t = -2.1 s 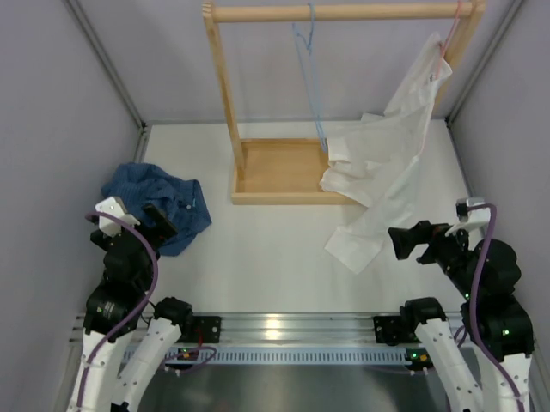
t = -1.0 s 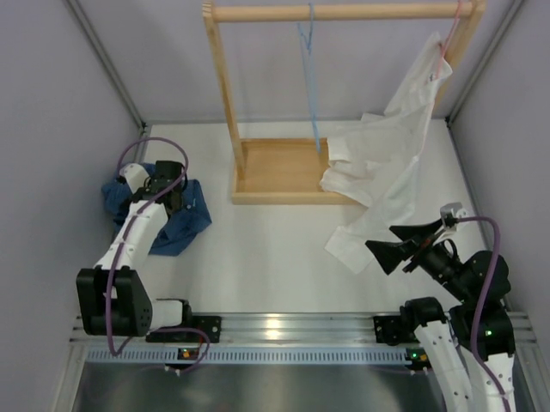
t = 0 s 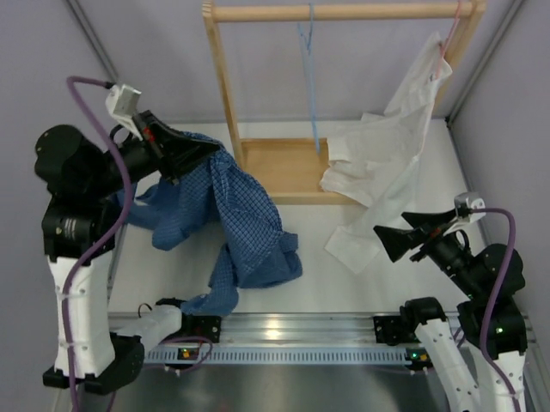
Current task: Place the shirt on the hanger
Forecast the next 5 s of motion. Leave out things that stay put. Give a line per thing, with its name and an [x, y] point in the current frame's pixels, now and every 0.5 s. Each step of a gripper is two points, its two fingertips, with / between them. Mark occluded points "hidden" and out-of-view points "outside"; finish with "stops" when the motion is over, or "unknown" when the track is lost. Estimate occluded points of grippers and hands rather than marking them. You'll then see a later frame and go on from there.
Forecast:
blue checked shirt: [223, 221] [233, 227] [232, 250] [231, 251] [230, 250] [233, 243] [254, 258] stops
robot's left gripper: [217, 143]/[217, 143] [210, 123]/[210, 123] [148, 197]/[151, 195] [97, 228]/[128, 205] [161, 220]/[193, 212] [220, 221]/[237, 231] [243, 207]/[256, 215] [292, 231]/[312, 232] [293, 236]/[316, 234] [274, 226]/[294, 217] [300, 243]/[307, 240]
robot's right gripper: [376, 225]/[402, 212] [354, 245]/[369, 228] [337, 253]/[351, 247] [304, 241]/[326, 239] [302, 236]/[303, 236] [315, 212]/[316, 211] [324, 251]/[324, 250] [322, 270]/[322, 269] [325, 264]/[325, 263] [326, 256]/[326, 255] [326, 254]/[326, 253]

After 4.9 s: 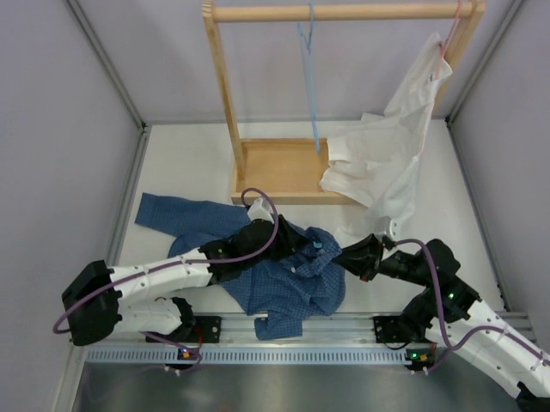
blue checked shirt: [253, 257] [253, 254] [254, 255] [254, 256] [253, 257] [259, 215] [266, 262] [268, 262] [268, 262] [271, 263] [272, 264]
robot's left gripper: [298, 244]/[307, 240] [289, 216]/[289, 216] [284, 236]/[284, 236] [285, 257]/[285, 257] [267, 254]/[267, 254] [201, 157]/[201, 157] [277, 253]/[277, 253] [269, 238]/[296, 257] [279, 239]/[279, 239] [276, 239]/[276, 239] [273, 244]/[273, 244]
robot's right gripper: [326, 254]/[326, 254] [323, 257]/[323, 256] [322, 257]/[341, 235] [311, 247]/[332, 228] [306, 247]/[307, 246] [293, 128]/[294, 127] [313, 232]/[314, 231] [318, 223]/[319, 223] [317, 223]/[318, 222] [317, 197]/[344, 185] [306, 116]/[329, 109]

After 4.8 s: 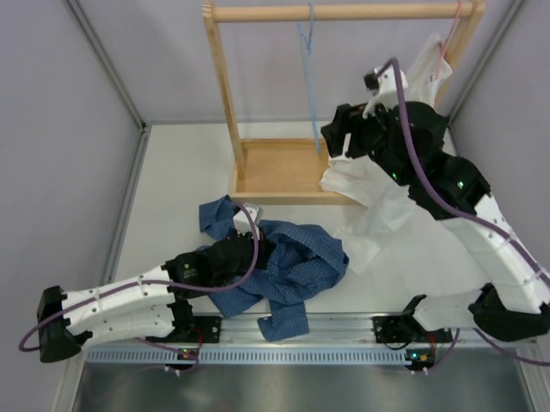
blue checked shirt: [272, 264] [272, 264] [272, 264] [272, 264] [272, 264] [269, 265] [263, 262] [264, 261] [265, 261] [263, 258] [263, 255]
light blue wire hanger: [309, 80] [309, 80] [308, 77] [320, 73] [328, 63] [327, 85] [326, 220] [329, 232] [326, 234] [311, 230] [306, 223]
robot's left gripper: [274, 244]/[274, 244] [273, 245]/[273, 245] [273, 246]/[273, 246] [272, 248]/[272, 248] [270, 246]/[270, 246] [259, 235]/[259, 235] [255, 216]/[255, 216] [265, 215]/[265, 215] [275, 219]/[275, 219] [275, 216]/[275, 216] [278, 208]/[278, 208]
robot's right gripper: [323, 129]/[350, 122] [308, 120]/[321, 116] [319, 114]/[320, 114] [331, 103]/[332, 103] [335, 90]/[336, 90] [346, 119]/[346, 119] [360, 251]/[361, 250] [369, 264]/[369, 263] [352, 256]/[352, 255] [330, 253]/[330, 252] [322, 247]/[322, 247]

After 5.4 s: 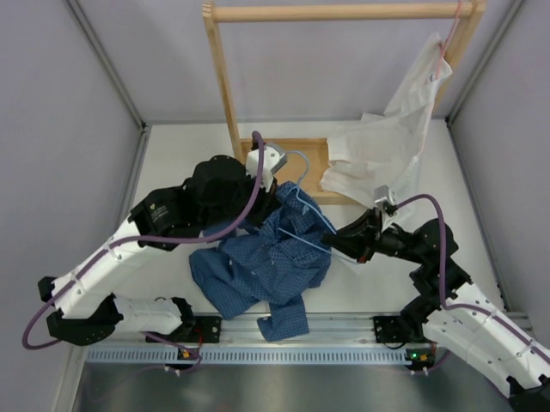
blue checked shirt: [263, 253] [266, 244] [269, 241] [266, 252] [264, 256] [263, 260] [263, 260] [262, 260] [260, 259] [258, 256] [260, 253]
light blue wire hanger: [302, 216] [309, 210] [315, 212] [313, 224] [306, 233] [302, 238] [299, 239] [296, 234] [290, 225] [272, 211] [275, 209]
robot's left gripper: [279, 203]/[279, 203] [286, 189]/[309, 216] [290, 152]/[310, 195] [306, 180]/[309, 215] [311, 197]/[308, 228] [313, 216]/[311, 229] [313, 227]/[309, 236] [312, 226]/[311, 227] [300, 209]/[300, 210] [282, 190]/[283, 191] [287, 187]/[288, 187]
robot's right gripper: [322, 238]/[322, 237] [327, 231]/[327, 230] [331, 234]/[332, 234] [331, 248]/[331, 247] [330, 257]/[330, 256] [328, 257]/[328, 256] [326, 258]/[326, 257] [327, 257]/[327, 256] [353, 233]/[372, 209] [331, 245]/[335, 248] [325, 238]/[326, 243]

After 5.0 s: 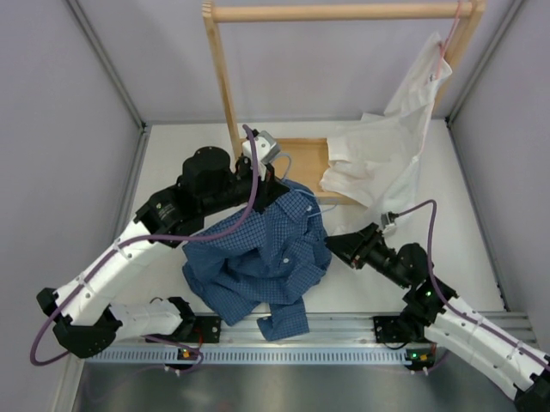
blue checked shirt: [260, 253] [260, 253] [259, 251] [260, 249] [263, 245] [268, 229] [273, 224] [282, 246] [289, 262] [292, 268] [295, 269]
light blue wire hanger: [275, 209] [276, 209] [275, 205] [272, 203] [268, 198] [269, 175] [281, 172] [297, 214] [307, 246] [312, 255] [316, 252]
robot's left gripper: [287, 187]/[288, 187] [287, 186]/[288, 187] [287, 187]/[288, 188] [272, 191]/[273, 192] [259, 193]/[260, 193] [256, 158]/[257, 159] [296, 169]/[296, 170] [302, 193]/[302, 194] [319, 238]/[318, 239] [319, 243]/[319, 244] [320, 219]/[319, 250]
robot's right gripper: [325, 238]/[326, 243] [315, 235]/[315, 240] [313, 232]/[313, 232] [335, 200]/[335, 200] [339, 181]/[340, 181] [335, 180]/[335, 180] [308, 215]/[309, 214] [365, 250]/[378, 226] [322, 238]/[328, 215] [311, 228]/[311, 212] [310, 218]/[310, 217]

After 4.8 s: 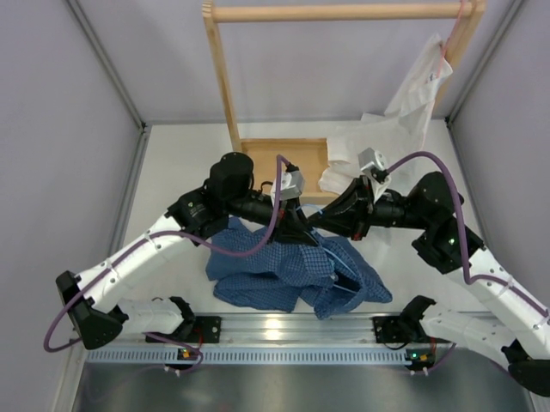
blue checked shirt: [292, 269] [296, 260] [297, 250] [294, 248] [282, 241] [282, 241] [286, 250] [291, 258] [291, 259] [287, 263] [290, 266]
light blue wire hanger: [313, 256] [323, 241] [332, 229] [328, 227] [318, 220] [313, 207] [313, 216] [313, 227] [314, 228] [315, 239] [313, 237]
robot's left gripper: [320, 242]/[319, 243] [252, 178]/[278, 202] [230, 213]/[257, 225] [241, 208]/[241, 208] [200, 190]/[200, 190] [188, 180]/[218, 174] [266, 174]/[274, 206] [296, 207]/[293, 221] [296, 219]/[296, 220] [292, 229]/[292, 230] [292, 229]/[291, 230]
robot's right gripper: [307, 221]/[307, 220] [324, 202]/[325, 201] [336, 182]/[336, 181] [334, 188]/[335, 187] [350, 196]/[350, 195] [329, 172]/[329, 171] [332, 189]/[333, 188] [329, 199]/[329, 198] [332, 222]/[338, 192] [382, 274]/[386, 243] [338, 253]/[338, 251]

